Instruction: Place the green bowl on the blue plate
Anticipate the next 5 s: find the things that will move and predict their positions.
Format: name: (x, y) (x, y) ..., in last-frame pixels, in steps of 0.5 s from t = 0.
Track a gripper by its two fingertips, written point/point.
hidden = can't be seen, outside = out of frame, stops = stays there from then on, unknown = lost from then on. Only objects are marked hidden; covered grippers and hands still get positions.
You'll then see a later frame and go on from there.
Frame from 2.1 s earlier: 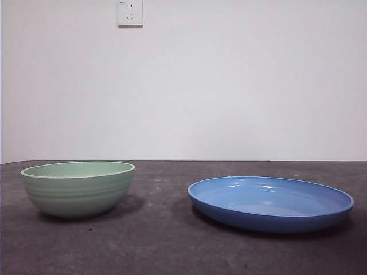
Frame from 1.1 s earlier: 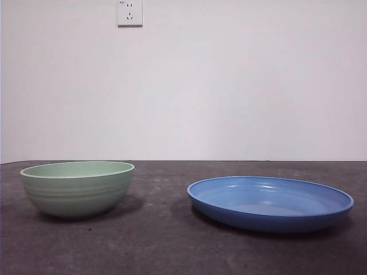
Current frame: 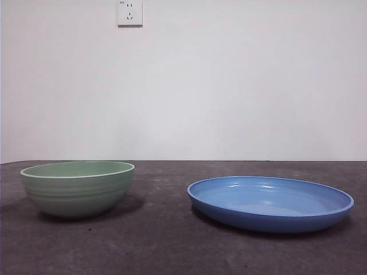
green bowl: (78, 189) (78, 189) (78, 189) (78, 189) (78, 189) (78, 189) (78, 189) (78, 189) (95, 169) (163, 128) (233, 134)
left gripper: outside outside outside outside (6, 68)/(58, 42) (18, 138)/(78, 117) (12, 185)/(68, 173) (26, 194)/(45, 189) (51, 170)/(56, 168) (121, 128)/(125, 127) (188, 136)/(193, 134)

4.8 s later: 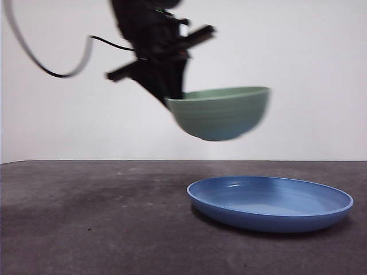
green bowl: (218, 113) (251, 161) (267, 183) (269, 185) stops
left gripper: (175, 116)/(180, 115) (204, 160)/(209, 158) (217, 179)/(230, 177) (188, 155)/(242, 145) (169, 38)/(224, 29) outside outside outside outside outside outside
right gripper: outside outside outside outside outside outside outside outside outside (341, 88)/(366, 106) (337, 161)/(366, 179)

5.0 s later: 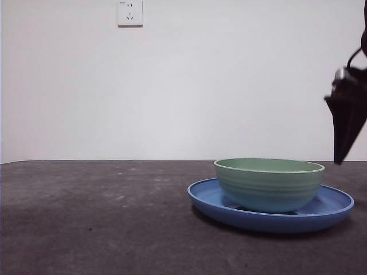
green bowl: (269, 185) (269, 185) (269, 185) (255, 181) (182, 166) (166, 187) stops
blue plate: (270, 204) (270, 204) (270, 204) (257, 200) (178, 186) (163, 208) stops
right gripper: (337, 164)/(366, 182) (321, 191)/(355, 210) (315, 196)/(327, 201) (312, 195)/(318, 196) (240, 183)/(245, 184) (230, 194)/(238, 196) (237, 117)/(269, 132) (240, 76)/(286, 98) outside outside outside

